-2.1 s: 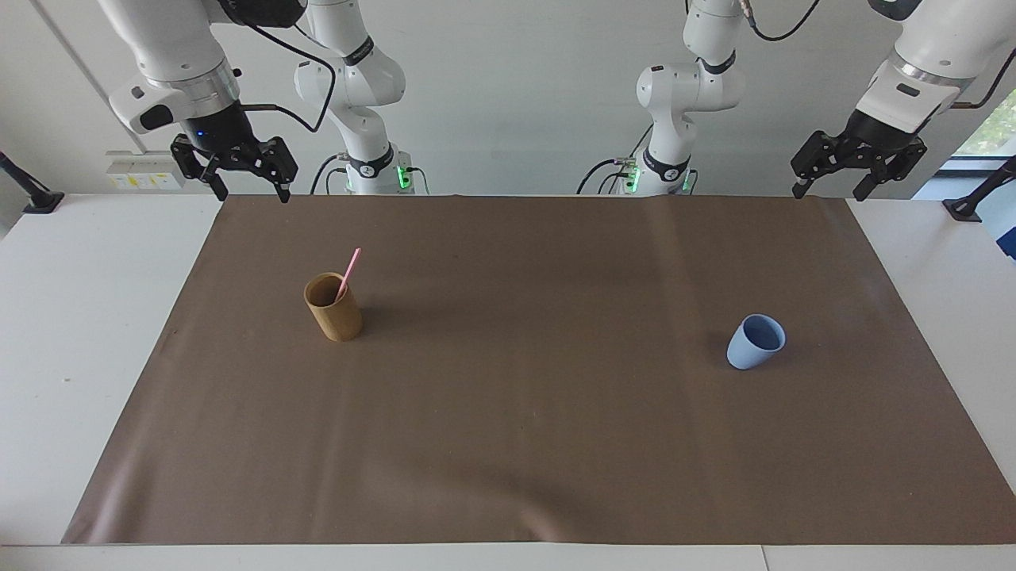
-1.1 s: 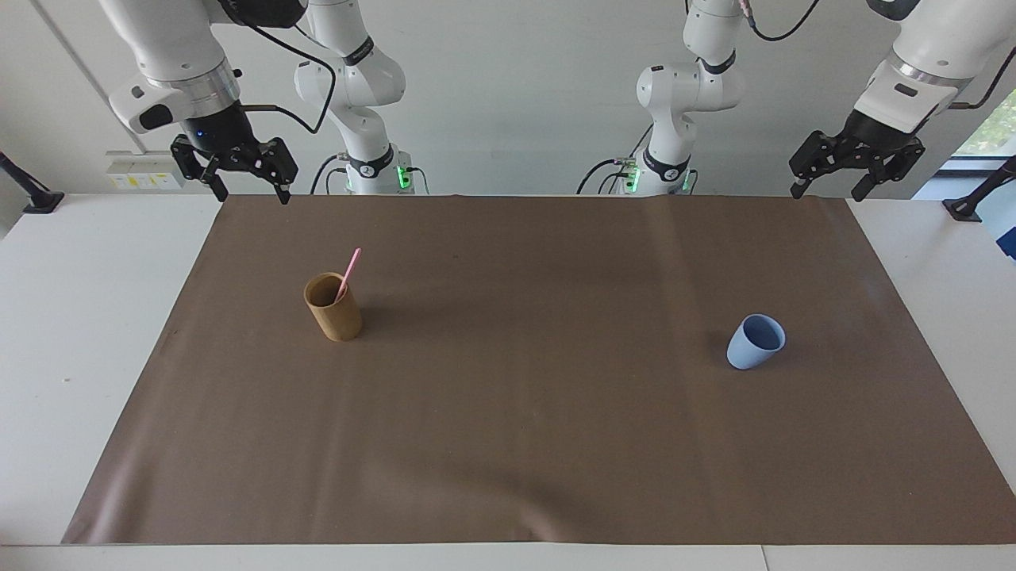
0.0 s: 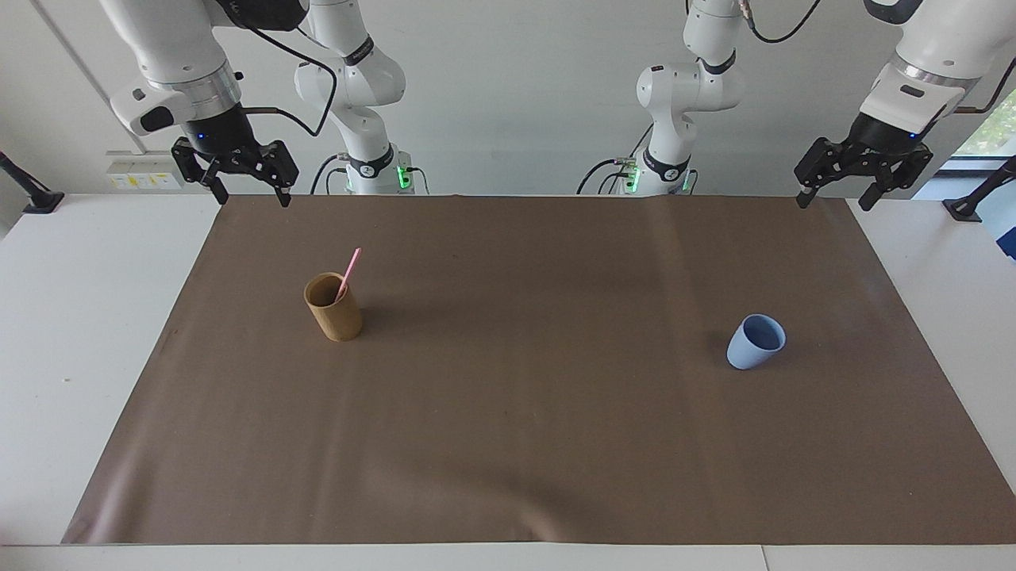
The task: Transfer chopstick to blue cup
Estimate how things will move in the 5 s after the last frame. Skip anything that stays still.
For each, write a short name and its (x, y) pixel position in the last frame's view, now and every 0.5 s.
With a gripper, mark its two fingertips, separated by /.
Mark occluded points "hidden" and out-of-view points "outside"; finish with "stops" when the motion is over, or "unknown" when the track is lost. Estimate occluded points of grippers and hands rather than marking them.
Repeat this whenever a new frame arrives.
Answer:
robot's left gripper: (805, 204)/(863, 206) (805, 204)/(863, 205) (804, 203)/(862, 205) (803, 202)/(861, 204) (802, 204)/(860, 205) (792, 265)/(845, 267) (783, 315)/(832, 318) (772, 339)/(818, 341) (761, 341)/(802, 344) (758, 344)/(779, 346) (767, 346)/(769, 346)

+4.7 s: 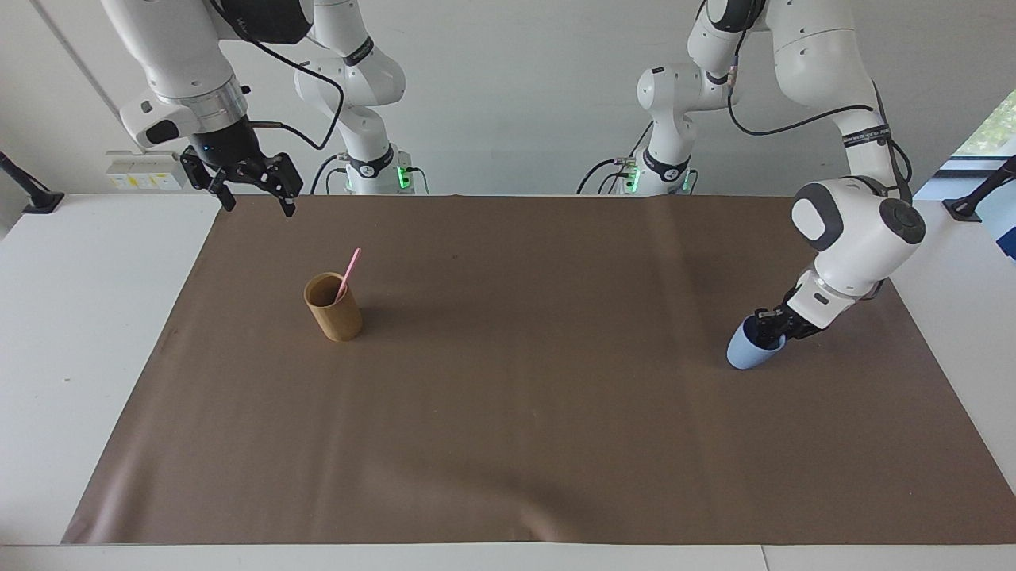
blue cup: (756, 341) (753, 340) (686, 329) (600, 310) (552, 296) (528, 288) stops
robot's left gripper: (766, 345)/(770, 346) (761, 344)/(763, 344) (675, 332)/(677, 333) (576, 305)/(578, 305) (540, 288)/(544, 289) (526, 285)/(563, 289) (543, 269)/(586, 274) (659, 261)/(705, 265) (774, 229)/(829, 233) (799, 208)/(856, 212) (804, 206)/(859, 208)
robot's right gripper: (233, 207)/(289, 212) (233, 207)/(289, 212) (233, 208)/(289, 212) (234, 208)/(289, 213) (241, 220)/(293, 229) (286, 255)/(326, 274) (317, 261)/(351, 282) (332, 254)/(363, 275) (345, 252)/(364, 266) (351, 256)/(359, 262) (354, 257)/(356, 259)

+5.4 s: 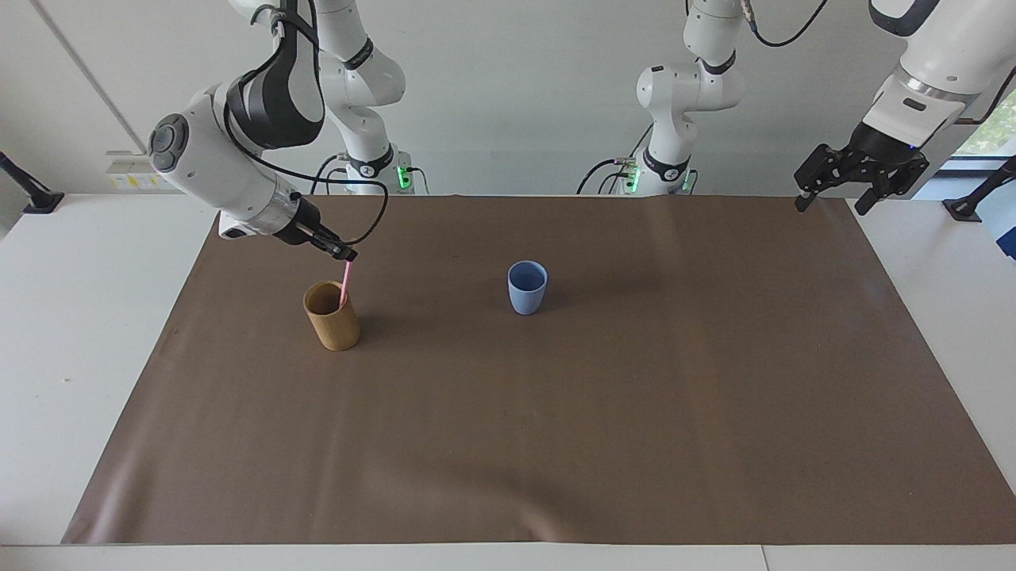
pink chopstick: (343, 292) (329, 285) (334, 256) (358, 215) (438, 188) (510, 200) (539, 229) (537, 232) (534, 234) (543, 260) (546, 266)
robot's right gripper: (351, 255)/(354, 257) (336, 244)/(339, 246) (336, 205)/(339, 207) (355, 147)/(358, 148) (447, 139)/(450, 140) (520, 156)/(523, 157) (551, 189)/(554, 191) (547, 195)/(549, 197) (543, 206)/(546, 209) (535, 209)/(553, 226) (429, 203)/(469, 214)

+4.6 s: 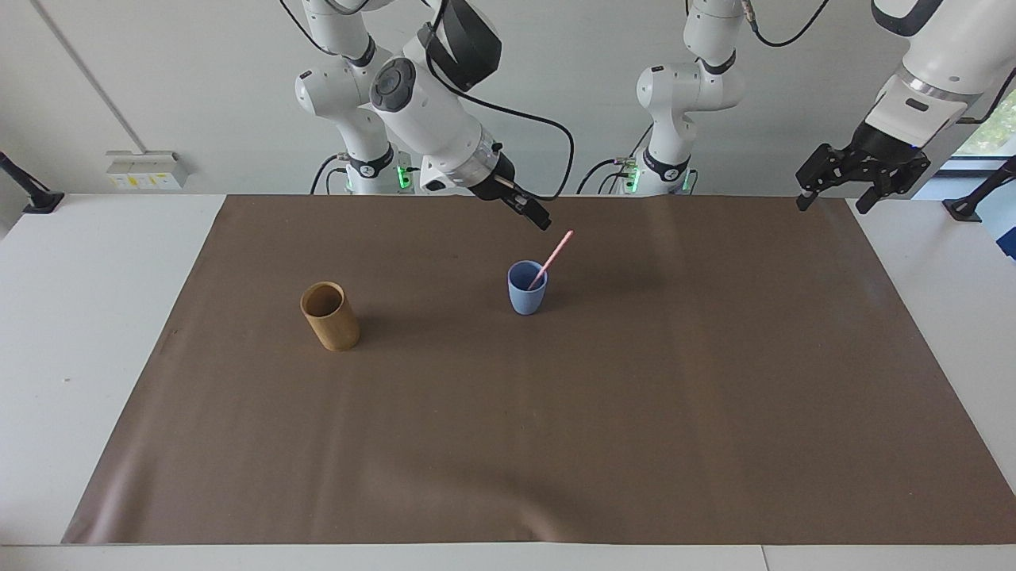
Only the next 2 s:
robot's right gripper: (522, 206)/(547, 225) (398, 208)/(442, 217) (305, 209)/(357, 215) (246, 187)/(299, 195) (241, 193)/(295, 199)

